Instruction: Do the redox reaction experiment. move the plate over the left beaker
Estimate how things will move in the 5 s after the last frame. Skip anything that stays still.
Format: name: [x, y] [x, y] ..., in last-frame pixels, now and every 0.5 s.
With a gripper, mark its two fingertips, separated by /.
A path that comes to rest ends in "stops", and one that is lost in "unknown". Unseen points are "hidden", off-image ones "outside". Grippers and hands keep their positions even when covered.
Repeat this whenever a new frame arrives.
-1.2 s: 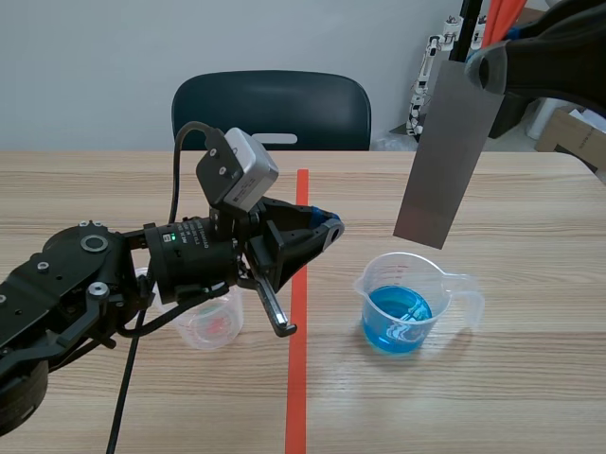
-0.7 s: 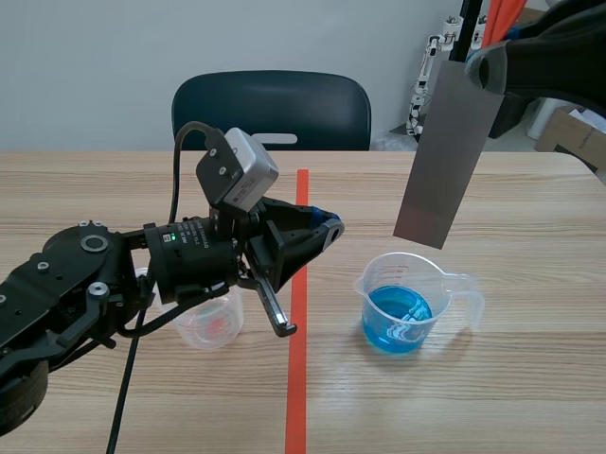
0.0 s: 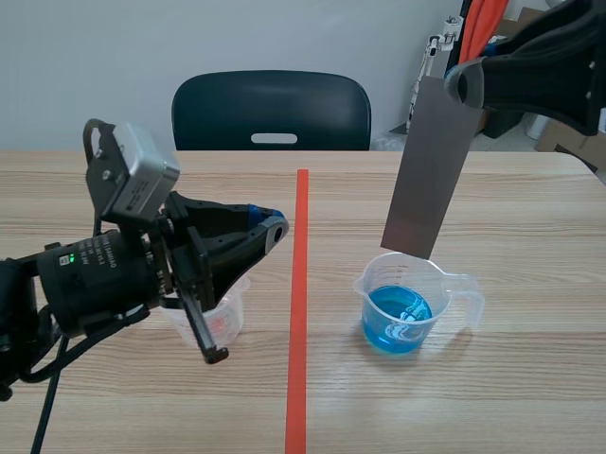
gray metal plate: [430, 166] [360, 169] [261, 178] [186, 183] [157, 180] [128, 178] [114, 173] [123, 165] [132, 157] stops
robot's left gripper: [279, 218]/[279, 218] [146, 280]/[146, 280] [75, 403]/[79, 408] [48, 432]/outside outside outside outside outside outside outside outside
robot's right gripper: [463, 76]/[464, 75] [387, 90]/[387, 89] [269, 86]/[269, 85] [157, 95]/[158, 93] [64, 45]/[67, 43] [79, 91]/[82, 90] [101, 84]/[103, 82] [111, 72]/[113, 71] stops

